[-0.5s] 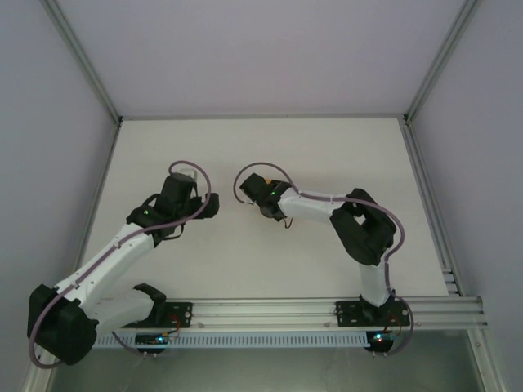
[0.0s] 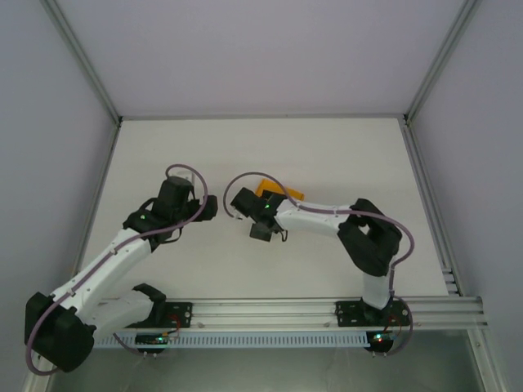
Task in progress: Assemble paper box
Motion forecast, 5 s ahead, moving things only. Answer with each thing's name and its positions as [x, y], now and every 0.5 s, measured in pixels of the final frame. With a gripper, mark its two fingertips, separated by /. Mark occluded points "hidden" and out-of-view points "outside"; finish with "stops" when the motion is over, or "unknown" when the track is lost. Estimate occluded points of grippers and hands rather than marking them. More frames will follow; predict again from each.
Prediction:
orange paper box: [278, 199] [277, 202] [276, 205] [275, 207] [271, 211] [271, 209] [272, 207] stops
robot's left gripper: [180, 198]/[210, 197] [222, 208]/[245, 206] [251, 206]/[271, 204] [247, 207]/[266, 206] [246, 205]/[262, 203] [250, 200]/[260, 197] [255, 197]/[258, 195] [250, 200]/[260, 196] [245, 212]/[262, 208] [256, 216]/[266, 213] [262, 213]/[264, 211]
robot's right gripper: [261, 226]/[268, 198] [283, 182]/[304, 172] [278, 190]/[293, 186] [276, 199]/[288, 196] [273, 203]/[285, 200] stops

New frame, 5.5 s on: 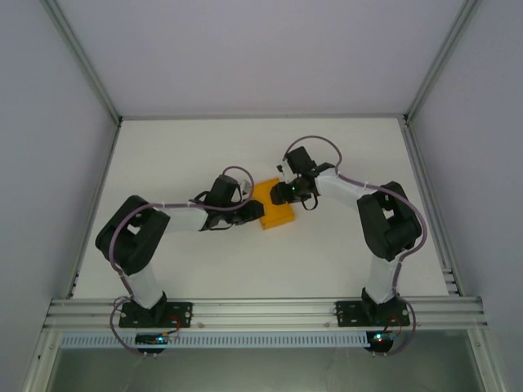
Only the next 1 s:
robot's left gripper: [260, 212]/[266, 210] [229, 181]/[254, 179] [133, 199]/[162, 189]
robot's right gripper: [273, 196]/[286, 193] [272, 163]/[297, 155] [346, 195]/[375, 199]

